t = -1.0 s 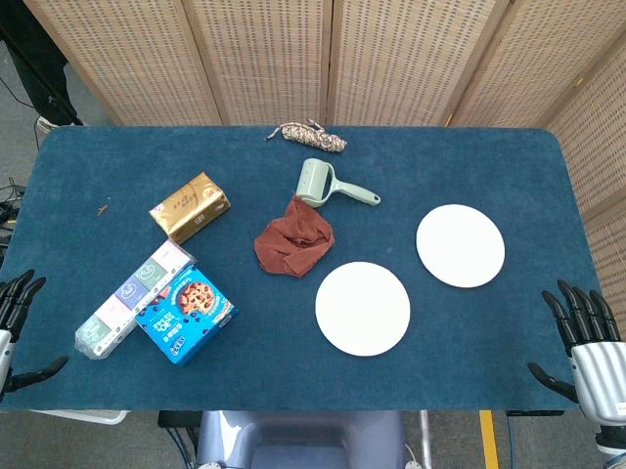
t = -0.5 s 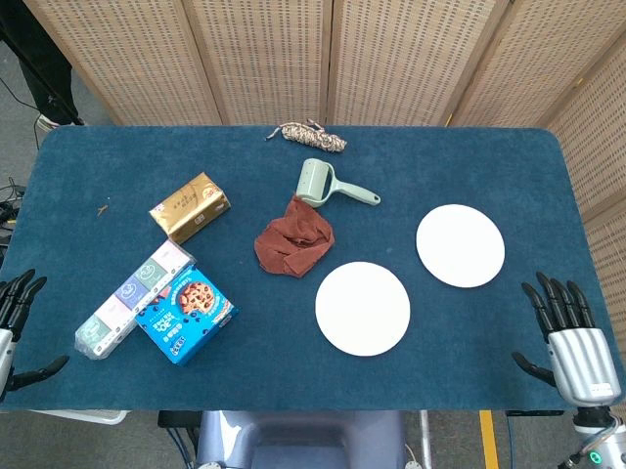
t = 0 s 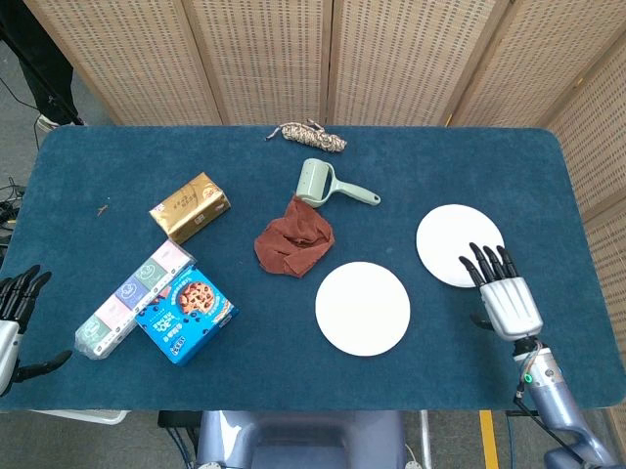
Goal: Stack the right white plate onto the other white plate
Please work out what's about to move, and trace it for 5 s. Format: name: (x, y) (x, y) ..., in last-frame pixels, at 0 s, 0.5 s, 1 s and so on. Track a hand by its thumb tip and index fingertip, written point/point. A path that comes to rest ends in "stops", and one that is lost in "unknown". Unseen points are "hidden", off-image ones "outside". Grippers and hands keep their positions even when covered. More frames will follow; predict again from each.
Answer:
white round plate: (460, 245) (460, 245) (460, 244) (460, 240) (460, 238) (461, 236) (460, 237) (434, 252) (379, 282) (363, 299) (366, 306)
right robot hand: (471, 316)/(460, 257) (454, 299)/(441, 253) (458, 279)/(446, 246) (460, 271)/(450, 246) (462, 266)/(454, 247) (463, 264)/(455, 246) (468, 260)/(463, 252) (451, 278)/(450, 268) (401, 308)/(399, 298) (384, 325)/(378, 312) (387, 336)/(369, 309)

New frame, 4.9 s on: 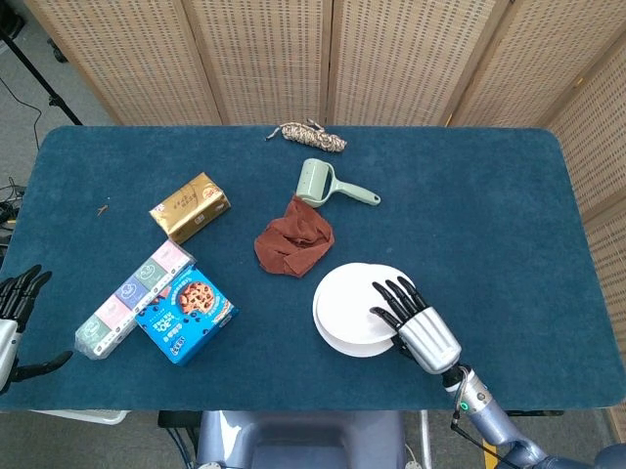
white round plate: (366, 304) (369, 317) (372, 317) (373, 317) (374, 317) (374, 317) (372, 316) (367, 313) stops
right robot hand: (386, 332)/(370, 310) (390, 349)/(367, 307) (401, 350)/(372, 317) (405, 349)/(386, 335) (409, 350)/(405, 345) (424, 354)/(423, 349) (417, 356)/(416, 351) (409, 351)/(407, 346) (421, 346)/(422, 330) (462, 343)/(469, 301) (503, 340)/(516, 272)

